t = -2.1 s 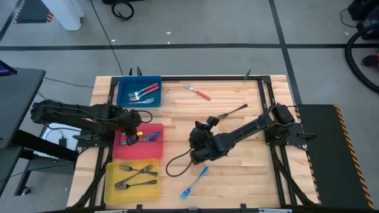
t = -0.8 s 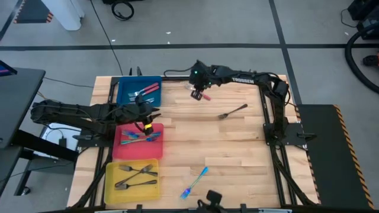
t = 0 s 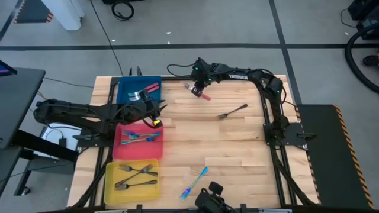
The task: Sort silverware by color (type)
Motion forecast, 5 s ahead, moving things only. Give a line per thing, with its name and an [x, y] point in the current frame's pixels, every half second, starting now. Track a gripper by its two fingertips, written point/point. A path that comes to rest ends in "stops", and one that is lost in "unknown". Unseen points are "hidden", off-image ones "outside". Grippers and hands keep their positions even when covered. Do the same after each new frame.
robot's left gripper: [166, 101]/[167, 105] [166, 99]/[168, 103] [167, 95]/[169, 99] [163, 87]/[166, 91] stops
robot's right gripper: [196, 87]/[197, 84] [195, 90]/[196, 88] [198, 90]/[199, 88] [198, 93]/[200, 91] [197, 93]/[199, 91] [198, 96]/[199, 94] [197, 95]/[199, 92] [197, 97]/[199, 94] [200, 98]/[201, 95] [200, 95]/[200, 93] [200, 87]/[200, 87]

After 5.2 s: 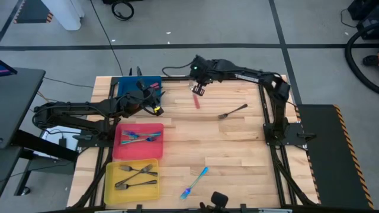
pink-handled fork: [195, 96] [195, 96] [195, 96] [195, 96] [196, 97] [198, 96] [201, 90] [204, 81] [203, 85] [201, 89] [200, 93]
robot's left gripper: [163, 88]/[165, 91] [163, 88]/[165, 91] [162, 88]/[165, 92] [162, 88]/[165, 92] [162, 89]/[164, 92] [162, 89]/[164, 92] [162, 89]/[164, 92] [162, 88]/[165, 92] [170, 90]/[172, 93] [182, 92]/[183, 96] [184, 93]/[186, 97]
robot's right gripper: [199, 80]/[199, 80] [199, 81]/[200, 79] [194, 89]/[196, 86] [191, 93]/[194, 91] [192, 94]/[195, 92] [195, 96]/[198, 94] [200, 95]/[200, 94] [201, 79]/[202, 78] [201, 72]/[201, 70] [202, 86]/[203, 84] [200, 97]/[201, 95]

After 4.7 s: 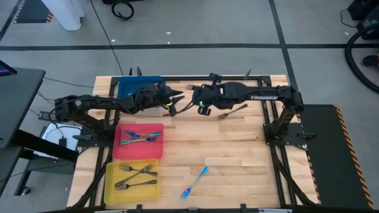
pink-handled fork: [201, 91] [199, 94] [196, 96] [194, 98] [176, 93] [159, 87] [144, 84] stops
robot's left gripper: [183, 93]/[185, 96] [186, 93]/[188, 98] [185, 88]/[187, 93] [185, 87]/[187, 91] [186, 88]/[186, 88] [170, 78]/[170, 78] [143, 82]/[143, 82] [128, 80]/[128, 80] [137, 85]/[139, 87] [138, 83]/[142, 87] [152, 90]/[156, 94]
robot's right gripper: [203, 92]/[203, 90] [199, 94]/[200, 92] [197, 95]/[197, 94] [194, 98]/[195, 96] [193, 98]/[195, 96] [202, 100]/[203, 98] [205, 100]/[206, 98] [205, 99]/[207, 96] [205, 99]/[207, 97] [208, 99]/[209, 97] [222, 91]/[224, 89]

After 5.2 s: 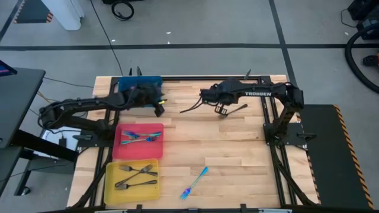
dark metal fork: [233, 111] [233, 111] [233, 111] [233, 111] [233, 111] [230, 108] [220, 103] [208, 98] [193, 100] [191, 103] [190, 103]
robot's left gripper: [164, 95]/[167, 99] [175, 102]/[176, 108] [176, 106]/[178, 112] [176, 106]/[178, 112] [176, 106]/[178, 112] [176, 106]/[178, 112] [176, 104]/[178, 110] [177, 102]/[179, 107] [186, 98]/[188, 104] stops
robot's right gripper: [226, 96]/[227, 94] [238, 107]/[239, 104] [233, 118]/[233, 116] [231, 112]/[231, 110] [232, 113]/[232, 111] [230, 114]/[230, 113] [224, 111]/[224, 111] [208, 98]/[208, 97] [192, 99]/[193, 99] [192, 103]/[192, 103] [192, 102]/[192, 102]

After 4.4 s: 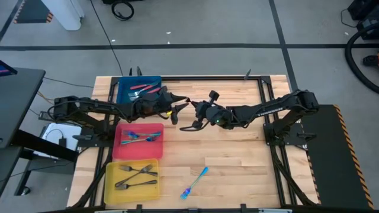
dark metal fork: [191, 103] [191, 103] [189, 104] [188, 105] [184, 109] [170, 123] [154, 144] [138, 164] [132, 173] stops
robot's left gripper: [186, 98]/[189, 103] [187, 98]/[189, 103] [187, 98]/[189, 103] [187, 98]/[188, 101] [187, 102]/[187, 102] [170, 123]/[170, 123] [147, 148]/[147, 148] [138, 161]/[138, 161] [138, 166]/[139, 168] [149, 162]/[149, 166] [154, 153]/[154, 156]
robot's right gripper: [192, 103]/[192, 102] [191, 104]/[192, 103] [189, 104]/[190, 103] [188, 106]/[189, 105] [188, 109]/[189, 108] [193, 112]/[193, 111] [195, 112]/[196, 111] [196, 112]/[197, 111] [198, 105]/[198, 104] [195, 129]/[195, 127] [196, 151]/[195, 147]

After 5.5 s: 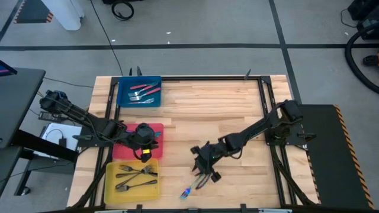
iridescent blue fork: [195, 183] [195, 183] [193, 182] [191, 174] [189, 160] [187, 136] [185, 112] [184, 98] [183, 100] [182, 103] [182, 104]
robot's left gripper: [158, 144]/[159, 147] [161, 144]/[161, 148] [161, 144]/[162, 148] [161, 144]/[162, 148] [162, 137]/[163, 140] [164, 122]/[165, 125] [172, 105]/[174, 108] [177, 101]/[179, 104] [179, 95]/[181, 98] [180, 95]/[181, 96] [181, 98]/[181, 98]
robot's right gripper: [196, 177]/[193, 172] [197, 189]/[193, 185] [195, 184]/[193, 180] [191, 173]/[191, 173] [186, 159]/[186, 159] [191, 116]/[191, 116] [190, 92]/[190, 92] [187, 100]/[188, 100] [187, 102]/[187, 101] [187, 104]/[187, 103] [187, 106]/[188, 105]

